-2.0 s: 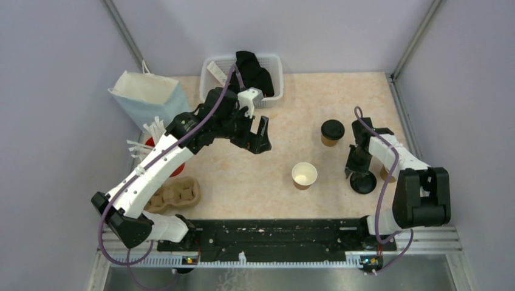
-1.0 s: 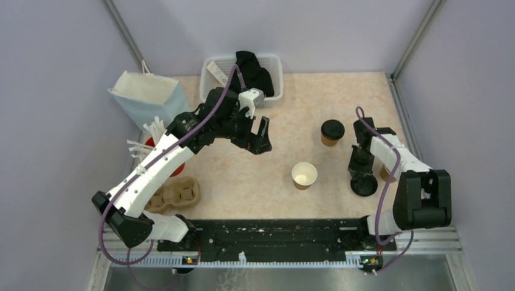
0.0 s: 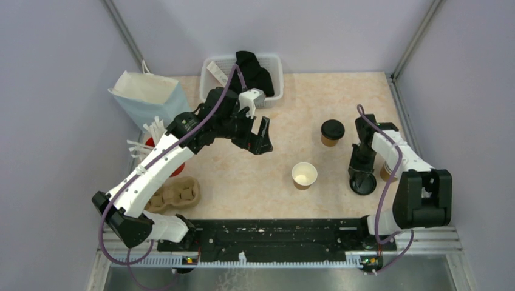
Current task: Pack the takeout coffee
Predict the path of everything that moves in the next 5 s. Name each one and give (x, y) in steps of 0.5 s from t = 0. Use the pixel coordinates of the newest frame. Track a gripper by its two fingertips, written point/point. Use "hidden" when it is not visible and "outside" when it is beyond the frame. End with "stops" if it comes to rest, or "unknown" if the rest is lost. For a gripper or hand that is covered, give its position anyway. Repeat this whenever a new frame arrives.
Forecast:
black cup lid: (362, 182) (363, 182) (363, 182) (363, 178) (363, 173) (301, 136) (279, 125) (274, 125) stops
robot's left gripper: (253, 138)/(272, 148) (253, 139)/(272, 149) (254, 139)/(272, 150) (254, 140)/(273, 150) (255, 140)/(273, 150) (258, 122)/(276, 124) (259, 122)/(267, 112) (265, 122)/(268, 110) (266, 127)/(270, 115) stops
robot's right gripper: (352, 178)/(356, 180) (352, 182)/(354, 183) (353, 180)/(354, 181) (354, 182)/(354, 182) (351, 169)/(352, 169) (296, 130)/(296, 130) (279, 127)/(279, 127) (276, 127)/(276, 127) stops

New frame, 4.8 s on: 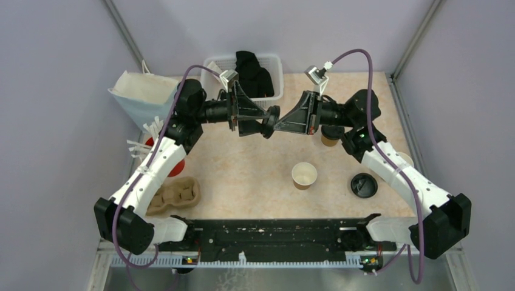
black cup lid: (270, 122) (271, 124) (272, 124) (273, 127) (276, 128) (282, 127) (287, 131) (284, 120) (283, 111) (280, 111) (276, 110)
robot's left gripper: (267, 128)/(269, 115) (266, 130)/(270, 117) (266, 129)/(270, 117) (266, 129)/(270, 116) (264, 129)/(269, 117) (259, 124)/(268, 117) (274, 119)/(288, 123) (254, 112)/(265, 103) (259, 111)/(263, 98) (262, 111)/(265, 98) (264, 112)/(267, 99)
robot's right gripper: (273, 126)/(273, 126) (273, 128)/(273, 128) (273, 128)/(273, 128) (274, 129)/(274, 129) (275, 132)/(275, 132) (277, 124)/(277, 124) (287, 122)/(287, 122) (285, 112)/(285, 113) (288, 117)/(288, 117) (286, 117)/(286, 117) (281, 116)/(281, 116)

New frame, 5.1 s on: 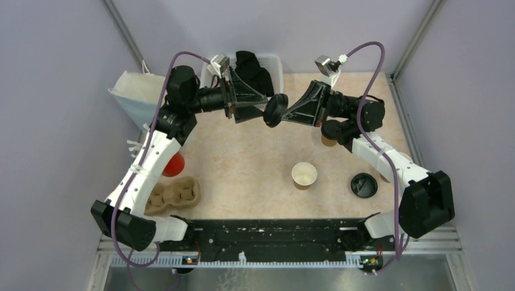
black cup lid: (275, 110) (274, 111) (272, 111) (271, 111) (272, 113) (273, 113) (291, 135) (303, 159) (304, 169) stops
robot's left gripper: (264, 112)/(267, 99) (264, 113)/(267, 99) (264, 112)/(269, 98) (265, 112)/(272, 99) (267, 116)/(275, 105) (268, 115)/(275, 104) (274, 124)/(288, 123) (294, 152)/(310, 163) (296, 159)/(312, 173) (297, 163)/(312, 176) (298, 164)/(314, 178)
robot's right gripper: (281, 116)/(280, 116) (280, 116)/(280, 116) (275, 118)/(275, 118) (273, 118)/(272, 118) (272, 116)/(272, 116) (272, 117)/(271, 115) (318, 108)/(340, 107) (367, 129)/(396, 130) (363, 134)/(392, 134) (360, 136)/(388, 136) (359, 135)/(387, 135)

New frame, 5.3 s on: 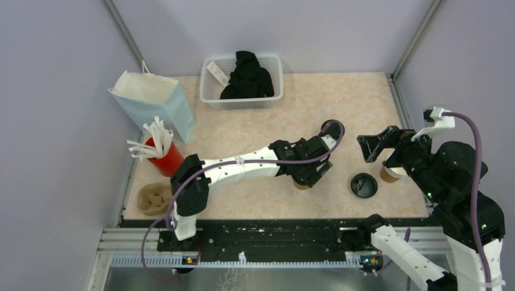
robot's left gripper: (297, 164)/(313, 179) (296, 163)/(313, 179) (297, 165)/(314, 181) (276, 151)/(297, 161) (279, 157)/(292, 155) (289, 160)/(298, 157) (296, 165)/(303, 163) (294, 163)/(303, 162) (290, 169)/(299, 168) (288, 175)/(296, 174) (290, 171)/(298, 169)
robot's right gripper: (359, 134)/(387, 134) (357, 135)/(385, 136) (354, 136)/(381, 139) (345, 149)/(370, 160) (306, 172)/(319, 183) (305, 171)/(314, 181) (305, 170)/(314, 179) (305, 170)/(315, 180) (305, 171)/(313, 179) (306, 174)/(312, 183) (309, 171)/(313, 178)

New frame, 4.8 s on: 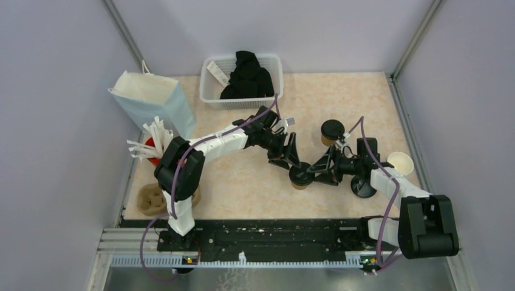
robot's left gripper: (290, 168)/(301, 167) (287, 175)/(296, 173) (291, 163)/(301, 161) (288, 169)/(299, 166) (287, 170)/(298, 168) (282, 168)/(297, 165) (283, 183)/(297, 181) (283, 185)/(296, 183) (282, 183)/(296, 182) (282, 173)/(298, 174) (263, 149)/(280, 155)
robot's right gripper: (308, 170)/(313, 178) (309, 171)/(312, 179) (309, 169)/(311, 176) (309, 164)/(312, 173) (308, 167)/(310, 173) (307, 165)/(312, 175) (306, 166)/(310, 176) (305, 168)/(309, 177) (303, 166)/(306, 174) (306, 158)/(316, 169) (288, 162)/(309, 159)

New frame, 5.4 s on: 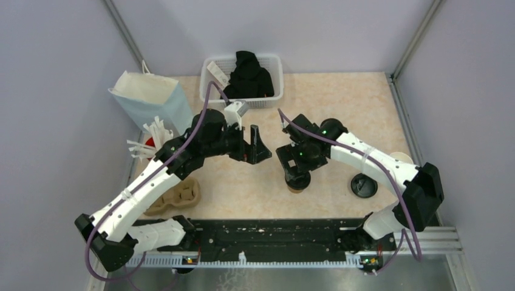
black cup lid: (298, 178) (298, 178) (298, 178) (298, 177) (301, 147) (304, 129) (305, 126) (305, 126) (305, 126) hidden hidden
brown paper cup: (297, 180) (297, 180) (297, 180) (297, 179) (301, 150) (303, 133) (304, 130) (304, 130) hidden hidden hidden
robot's left gripper: (252, 148)/(271, 154) (252, 149)/(271, 154) (253, 149)/(272, 154) (254, 149)/(273, 154) (253, 145)/(273, 150) (250, 145)/(270, 151) (230, 153)/(254, 155) (195, 103)/(220, 100) (193, 129)/(214, 124) (193, 182)/(203, 179) (194, 187)/(199, 186)
robot's right gripper: (288, 178)/(310, 169) (288, 181)/(310, 170) (288, 180)/(308, 169) (289, 180)/(307, 170) (293, 148)/(311, 142) (294, 125)/(314, 119) (294, 121)/(316, 115) (294, 132)/(316, 129) (289, 139)/(308, 136) (282, 143)/(299, 140) (283, 145)/(299, 142)

